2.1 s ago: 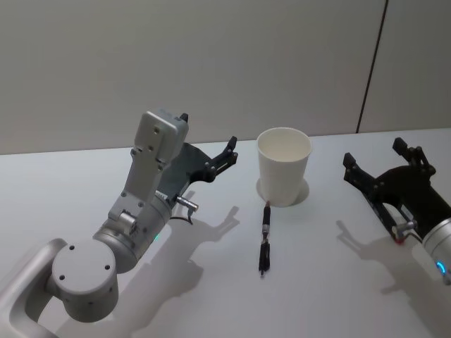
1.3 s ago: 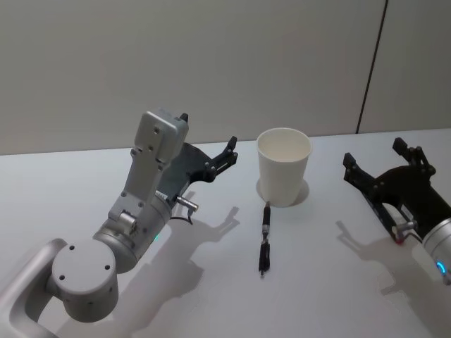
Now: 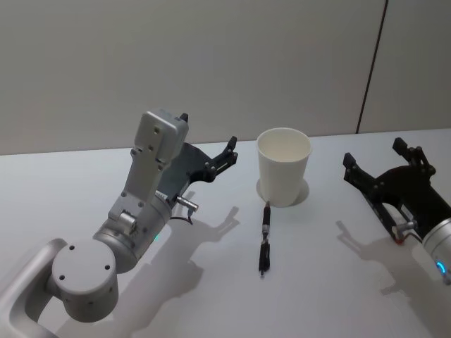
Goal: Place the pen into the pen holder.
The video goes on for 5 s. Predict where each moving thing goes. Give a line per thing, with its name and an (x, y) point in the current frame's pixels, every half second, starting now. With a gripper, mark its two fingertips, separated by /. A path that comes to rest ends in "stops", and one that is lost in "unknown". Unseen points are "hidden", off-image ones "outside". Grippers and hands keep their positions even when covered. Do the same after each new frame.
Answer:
robot's right gripper: (347, 156)/(395, 141) (347, 156)/(395, 141) (347, 156)/(395, 141) (347, 156)/(395, 141) (351, 165)/(398, 150) (378, 165)/(425, 151) (373, 165)/(417, 150) (363, 175)/(404, 165) (353, 186)/(394, 179) (350, 194)/(390, 187) (348, 198)/(387, 191)

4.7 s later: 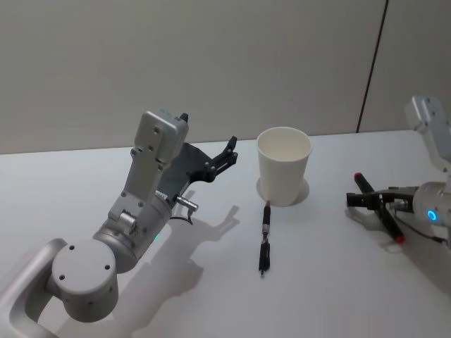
black marker with red ends: (379, 208) (379, 208) (379, 208) (379, 208) (379, 208) (379, 208) (379, 208) (378, 208) (376, 209) (373, 205) (365, 186)
robot's right gripper: (349, 196)/(389, 190) (347, 199)/(387, 192) (350, 199)/(384, 193) (351, 199)/(380, 194) (353, 199)/(378, 194) (355, 199)/(376, 195) (357, 199)/(374, 195) (360, 198)/(372, 196) (363, 198)/(370, 197) (362, 197)/(369, 196) (352, 177)/(360, 175)

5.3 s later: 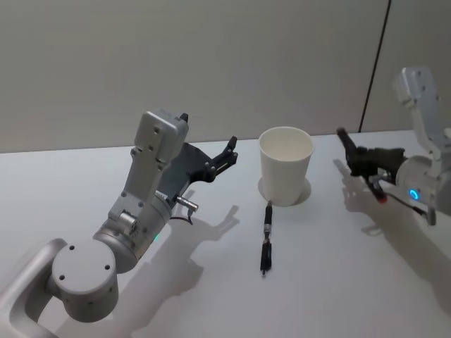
black marker with red ends: (362, 165) (358, 123) (354, 80) (333, 60) (300, 55) (294, 69) (285, 86) (280, 97) (279, 106) (277, 115) (278, 117)
robot's right gripper: (349, 154)/(357, 152) (350, 113)/(359, 111) (349, 66)/(357, 64) (315, 29)/(324, 27) (284, 36)/(293, 33) (287, 56)/(296, 53) (275, 72)/(284, 69) (269, 82)/(277, 79) (266, 93)/(275, 90) (267, 99)/(275, 96) (268, 101)/(276, 98)

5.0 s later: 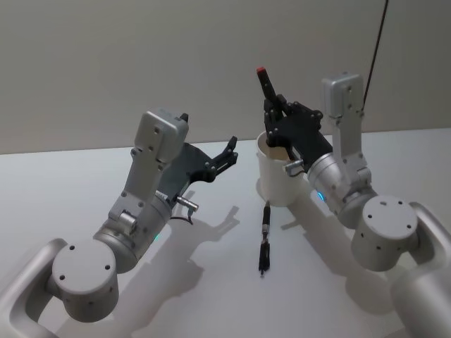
black marker with red ends: (278, 117) (277, 153) (286, 152) (278, 154) (276, 155) stops
robot's left gripper: (187, 119)/(232, 142) (187, 119)/(232, 142) (187, 119)/(232, 142) (187, 119)/(232, 142) (187, 119)/(232, 142) (187, 119)/(232, 142) (187, 119)/(232, 142) (187, 119)/(232, 142) (197, 132)/(240, 157) (211, 166)/(251, 192) (222, 202)/(262, 224)
robot's right gripper: (268, 101)/(276, 98) (265, 102)/(278, 97) (254, 105)/(287, 93) (254, 98)/(297, 81) (298, 60)/(348, 42) (349, 83)/(401, 64) (384, 135)/(435, 116) (398, 155)/(449, 136) (403, 161)/outside stops

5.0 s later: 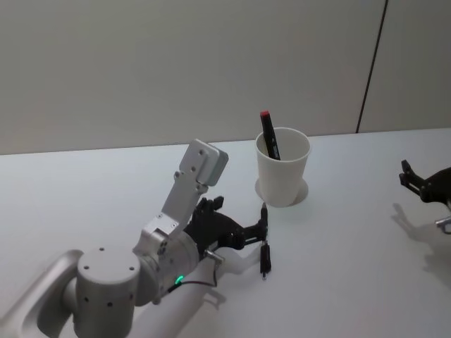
robot's left gripper: (222, 202)/(262, 224) (228, 211)/(270, 229) (239, 219)/(280, 239) (243, 223)/(283, 246) (241, 227)/(281, 252) (239, 231)/(279, 256) (242, 234)/(275, 255) (243, 236)/(272, 254) (244, 238)/(270, 253) (246, 239)/(267, 253) (248, 240)/(265, 252)

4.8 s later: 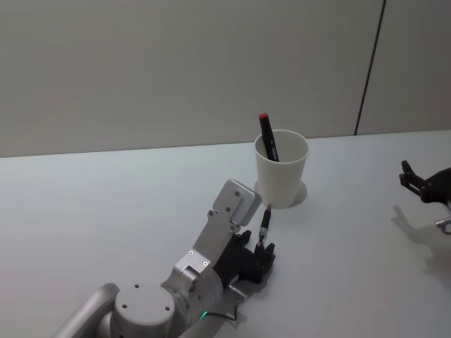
black and silver ballpoint pen: (261, 242) (259, 242) (257, 241) (259, 241) (260, 241) (248, 237) (231, 223) (214, 191) (215, 150) (227, 99) (240, 42)
robot's left gripper: (247, 240)/(266, 252) (249, 241)/(264, 251) (250, 243)/(262, 250) (251, 244)/(260, 249) (252, 244)/(259, 249) (250, 244)/(257, 248) (225, 227)/(232, 231) (205, 196)/(213, 200) (204, 157)/(213, 161) (218, 108)/(227, 112) (232, 53)/(243, 57)

